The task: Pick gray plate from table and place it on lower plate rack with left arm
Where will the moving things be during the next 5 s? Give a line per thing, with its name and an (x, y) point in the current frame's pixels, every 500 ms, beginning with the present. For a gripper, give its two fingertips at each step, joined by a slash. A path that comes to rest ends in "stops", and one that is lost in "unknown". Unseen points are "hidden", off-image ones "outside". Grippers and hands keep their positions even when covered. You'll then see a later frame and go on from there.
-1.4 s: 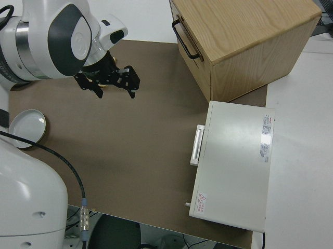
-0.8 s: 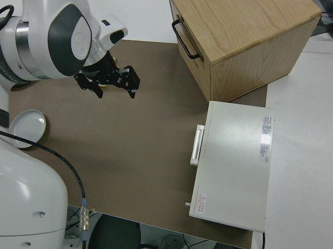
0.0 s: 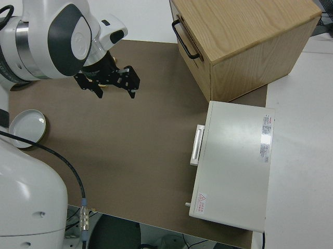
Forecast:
gray plate: (28, 129) (28, 129) (28, 129) (28, 129) (28, 129) (28, 128) (24, 123) (8, 110) hidden hidden hidden
left gripper: outside outside outside outside (17, 130)/(1, 134) (15, 129)/(6, 131) (12, 128)/(9, 129) outside outside outside outside

